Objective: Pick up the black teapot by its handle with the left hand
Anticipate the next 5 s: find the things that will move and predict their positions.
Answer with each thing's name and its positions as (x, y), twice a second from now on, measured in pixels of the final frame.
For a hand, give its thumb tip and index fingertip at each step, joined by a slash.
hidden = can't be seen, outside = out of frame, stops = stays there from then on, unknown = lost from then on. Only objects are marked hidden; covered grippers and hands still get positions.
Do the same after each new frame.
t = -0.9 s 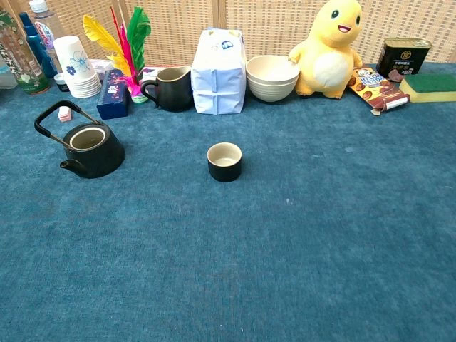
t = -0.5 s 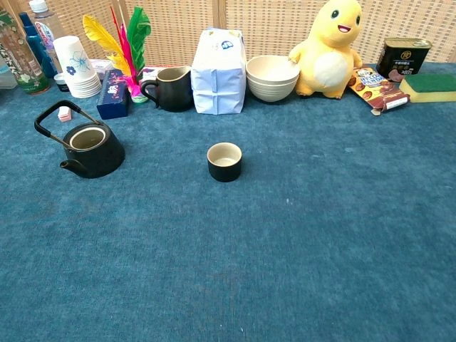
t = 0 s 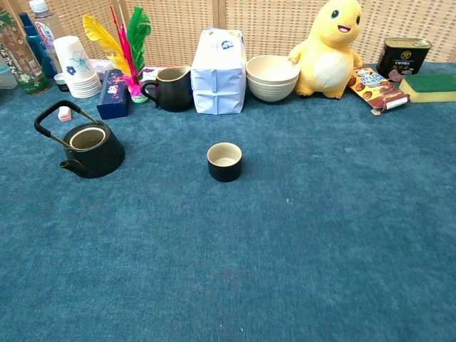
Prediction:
black teapot: (89, 145) (89, 145) (89, 145) (89, 145) (97, 143) (107, 141) (111, 141) (106, 142) (103, 143) (101, 142) (75, 154)
left robot hand: outside (28, 139)/(78, 70) (45, 151)/(94, 83) (57, 168)/(103, 99) (76, 163)/(121, 92) (113, 157)/(154, 85) (117, 150)/(159, 76) (74, 146)/(122, 76) (61, 148)/(110, 84) (69, 140)/(101, 98) (70, 125)/(76, 116)

